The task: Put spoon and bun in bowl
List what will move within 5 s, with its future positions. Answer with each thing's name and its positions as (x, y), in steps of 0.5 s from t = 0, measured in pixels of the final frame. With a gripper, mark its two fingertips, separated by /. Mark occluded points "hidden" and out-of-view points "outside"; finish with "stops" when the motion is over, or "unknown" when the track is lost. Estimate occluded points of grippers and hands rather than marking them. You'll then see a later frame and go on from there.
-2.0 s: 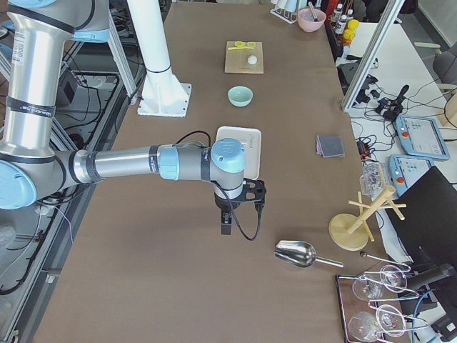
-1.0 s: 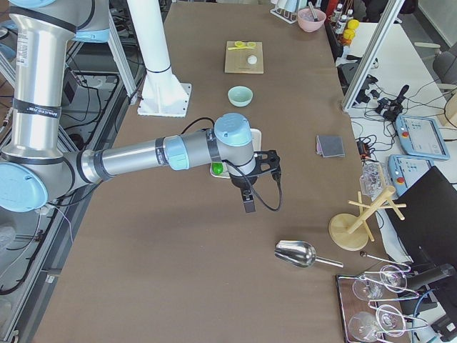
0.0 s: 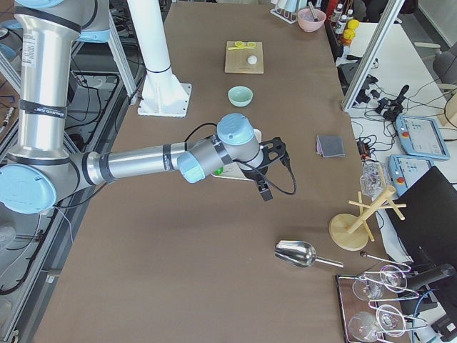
white spoon: hidden hidden (233, 144) (233, 144) (233, 144) (233, 144) (234, 142) (235, 136) (239, 111) (243, 102) (246, 92)
robot's left gripper: outside outside/(262, 6) stops
robot's right gripper: (261, 175)/(269, 197) (265, 154)/(269, 172) (255, 141)/(257, 156) (243, 135)/(246, 148) (236, 139)/(238, 148) (234, 143)/(236, 149) (235, 142)/(236, 145) (237, 138)/(237, 139) (241, 110)/(241, 111) (247, 92)/(246, 92) (251, 89)/(250, 90)

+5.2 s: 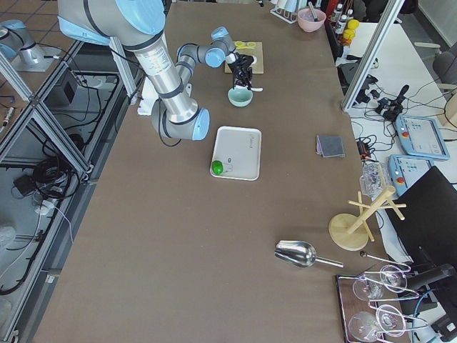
white bun: (252, 60) hidden hidden hidden (252, 60) (252, 60) (252, 60) (252, 60) (249, 67) (245, 74) (242, 83)
robot's left gripper: (269, 3)/(262, 9) (269, 3)/(262, 9) (269, 5)/(263, 10) (266, 20)/(262, 25) (261, 37)/(257, 43) (256, 49)/(251, 56) (254, 55)/(250, 61) (253, 58)/(251, 61) (252, 57)/(252, 58) (248, 67)/(248, 67) (240, 85)/(240, 85)
robot's right gripper: (251, 89)/(250, 90) (252, 88)/(247, 93) (254, 78)/(246, 89) (262, 87)/(257, 100) (273, 107)/(274, 121) (271, 127)/(277, 144) (271, 132)/(277, 149) (271, 132)/(277, 149) (270, 133)/(277, 150) (270, 139)/(276, 156) (270, 149)/(277, 168)

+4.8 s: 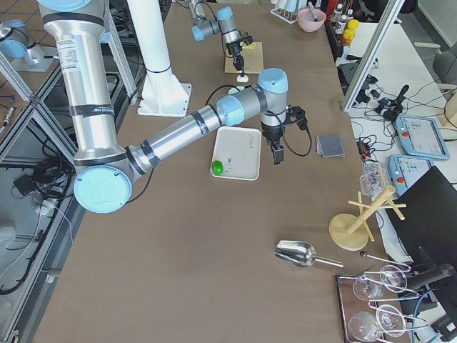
white bun: (243, 79) (240, 89) (238, 99) stops
robot's left gripper: (242, 78)/(242, 79) (238, 87)/(238, 88) (238, 83)/(235, 87) (250, 62)/(245, 69) (269, 25)/(262, 32) outside/(264, 1) outside outside stops
robot's right gripper: (269, 145)/(277, 163) (270, 151)/(278, 169) (269, 161)/(276, 180) (265, 186)/(274, 208) (246, 216)/(253, 242) (237, 223)/(243, 249) (242, 219)/(245, 246) (243, 215)/(245, 241) stops

